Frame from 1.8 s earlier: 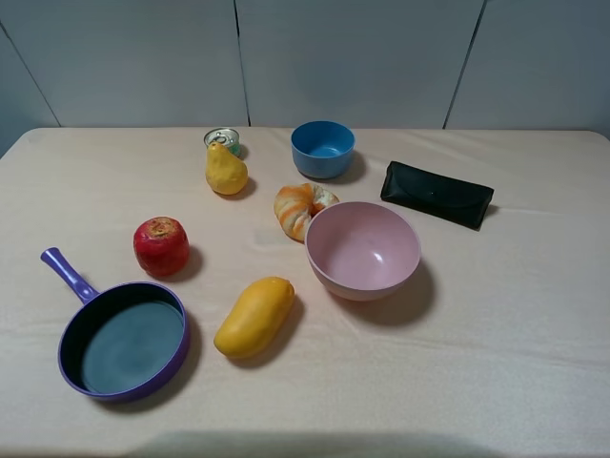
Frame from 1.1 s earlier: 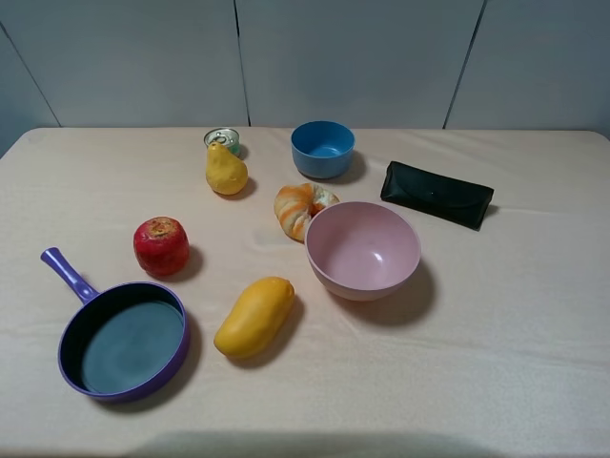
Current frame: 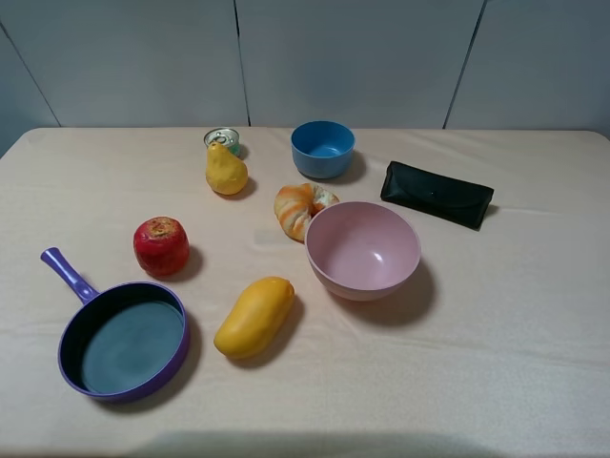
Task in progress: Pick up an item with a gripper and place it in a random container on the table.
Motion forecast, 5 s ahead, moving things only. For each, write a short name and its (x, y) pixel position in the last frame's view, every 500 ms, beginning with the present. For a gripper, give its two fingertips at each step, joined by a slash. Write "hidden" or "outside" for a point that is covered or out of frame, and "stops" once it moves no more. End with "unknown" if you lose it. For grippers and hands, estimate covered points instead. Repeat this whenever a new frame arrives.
red pomegranate: (161, 246) (161, 246) (161, 246) (161, 246) (161, 246) (162, 247) (162, 250) (162, 251) (160, 249) (158, 244) (152, 232)
black robot gripper: outside outside outside (107, 235)/(42, 214) (138, 247)/(77, 223) (173, 256)/(120, 226) (192, 268)/(143, 234) (191, 279)/(144, 241) (186, 277)/(143, 241) (178, 272)/(142, 239) (172, 259)/(136, 228)

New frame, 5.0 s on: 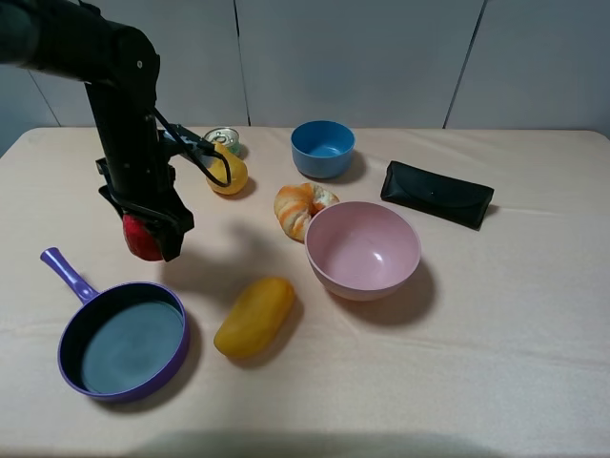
red pomegranate: (152, 230) (137, 219) (129, 222) (105, 264) (106, 289) (115, 301) (118, 317) (119, 324) stops
black robot gripper: (172, 258)/(135, 226) (164, 246)/(120, 214) (159, 251)/(112, 216) (135, 294)/(86, 257) (136, 321)/(89, 283) (144, 330)/(98, 294) (147, 344)/(100, 307) (151, 348)/(94, 306) (152, 347)/(92, 303) (144, 330)/(77, 286) (107, 308)/(37, 264)

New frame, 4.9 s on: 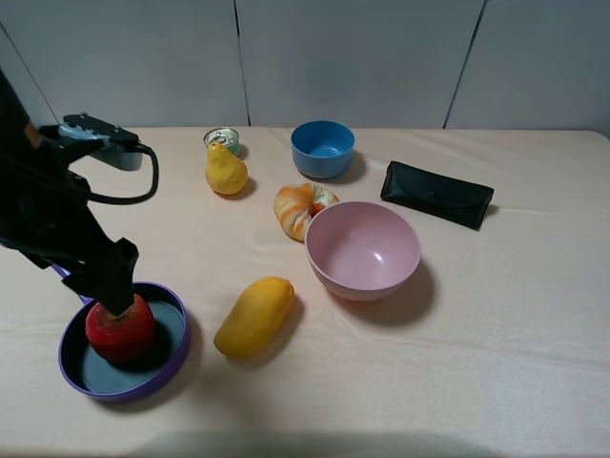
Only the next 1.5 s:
black robot gripper: (124, 311)/(49, 265) (54, 297)/(2, 258) outside outside

